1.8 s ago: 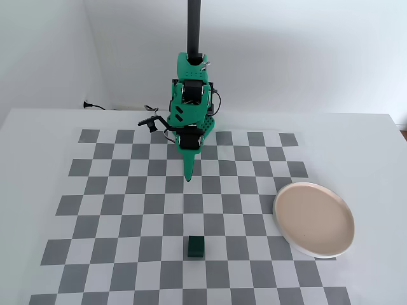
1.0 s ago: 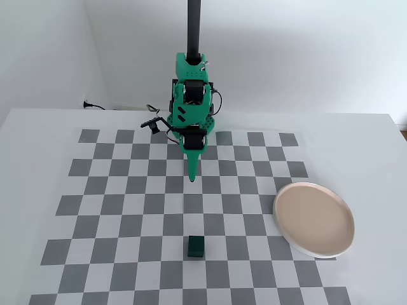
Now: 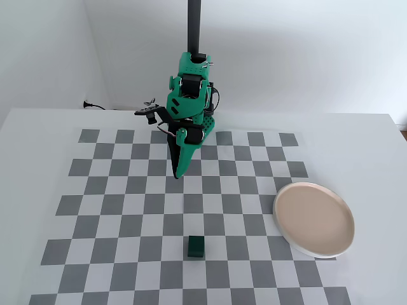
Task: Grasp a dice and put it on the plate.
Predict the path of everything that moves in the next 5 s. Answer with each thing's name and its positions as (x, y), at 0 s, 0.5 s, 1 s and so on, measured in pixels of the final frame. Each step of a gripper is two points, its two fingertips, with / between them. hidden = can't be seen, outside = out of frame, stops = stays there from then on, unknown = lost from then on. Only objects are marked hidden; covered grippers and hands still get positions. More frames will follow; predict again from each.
gripper: (176, 179)/(176, 179) (175, 181)/(175, 181) (186, 182)/(186, 182) (195, 183)/(222, 182) (193, 187)/(232, 187) (182, 202)/(224, 205) (182, 222)/(223, 225) (185, 237)/(224, 238) (184, 244)/(220, 246) (181, 248)/(216, 251) (180, 251)/(215, 254)

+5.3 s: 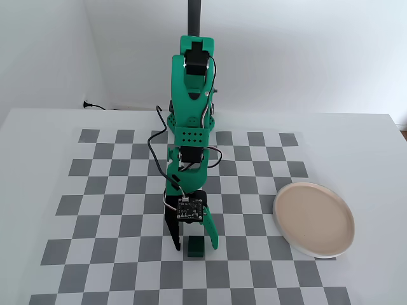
dark green cube: (196, 247) (188, 248) (188, 247) (205, 233) (229, 216) (270, 183) (289, 169) (305, 189) (314, 196) (312, 189) (312, 189)
gripper: (180, 250)/(213, 253) (180, 250)/(193, 252) (180, 250)/(193, 251) (190, 240)/(204, 241) (217, 226)/(232, 225) (265, 192)/(279, 186) (280, 177)/(291, 170) (298, 195)/(308, 188) (312, 212)/(325, 200) (307, 213)/(325, 198) (287, 195)/(305, 186)

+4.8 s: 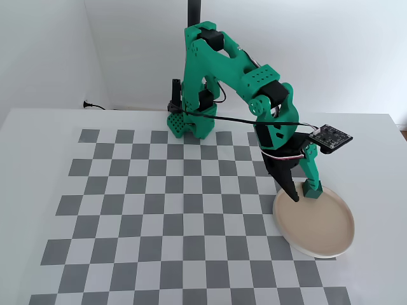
gripper: (299, 202)/(316, 192) (261, 179)/(262, 178) (234, 173)/(234, 173) (225, 175)/(225, 175) (213, 178)/(214, 178) (202, 178)/(202, 178) (193, 181)/(193, 181) (190, 184)/(190, 184) (179, 181)/(180, 181) (185, 182)/(185, 182) (186, 183)/(186, 183)

